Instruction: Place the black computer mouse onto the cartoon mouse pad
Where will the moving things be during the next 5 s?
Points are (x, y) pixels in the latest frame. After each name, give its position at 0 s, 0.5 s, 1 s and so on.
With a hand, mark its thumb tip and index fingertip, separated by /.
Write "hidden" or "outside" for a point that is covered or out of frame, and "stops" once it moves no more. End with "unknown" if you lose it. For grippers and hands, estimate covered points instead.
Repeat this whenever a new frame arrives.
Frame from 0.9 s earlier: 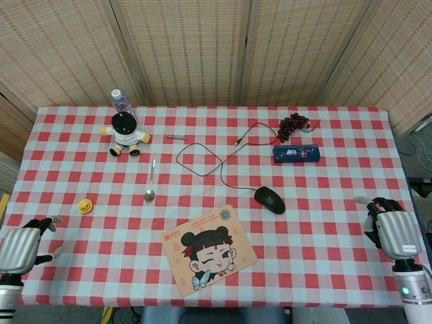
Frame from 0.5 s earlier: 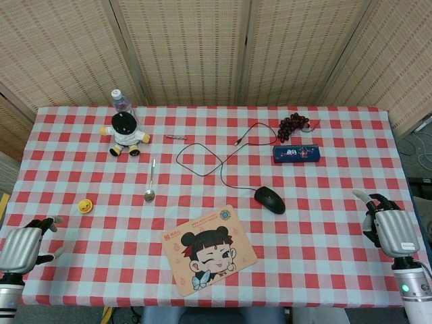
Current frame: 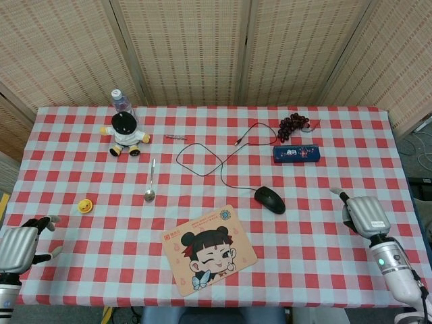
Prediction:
black wired computer mouse: (269, 200) (269, 200) (269, 200) (267, 201) (259, 203) (249, 205) stops
left robot hand: (61, 248)/(59, 219) (59, 247)/(57, 218) (58, 246)/(55, 218) (56, 245)/(53, 217) (55, 245)/(51, 216) (53, 244)/(50, 216) (52, 243)/(49, 215) (49, 242)/(45, 215) (46, 242)/(41, 214) (45, 241)/(39, 213) (44, 241)/(37, 213)
right robot hand: (345, 209)/(331, 190) (321, 208)/(307, 190) (305, 209)/(292, 194) (295, 212)/(283, 198) (284, 216)/(271, 204) (273, 222)/(258, 211) (269, 221)/(253, 210) (265, 211)/(250, 197) (254, 208)/(238, 190) (247, 209)/(231, 192) (245, 210)/(232, 196)

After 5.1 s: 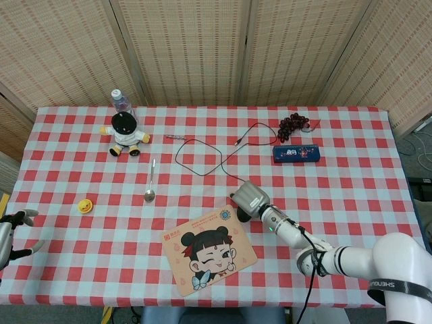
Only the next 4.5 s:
black wired computer mouse: (247, 206) (247, 205) (242, 205) (226, 215) (213, 234) (206, 244) stops
left robot hand: (44, 241)/(37, 213) (44, 241)/(37, 213) (43, 243)/(37, 215) (41, 246)/(36, 218) (38, 247)/(33, 219) (37, 248)/(32, 219) (37, 248)/(33, 219) (40, 248)/(35, 219) (46, 246)/(42, 217) (52, 243)/(49, 215)
right robot hand: (244, 211)/(232, 196) (244, 210)/(233, 196) (239, 209)/(228, 196) (223, 220)/(211, 208) (211, 240)/(196, 232) (207, 252)/(191, 245) (207, 255)/(189, 249) (211, 250)/(192, 243) (246, 225)/(235, 213) (300, 213)/(294, 196)

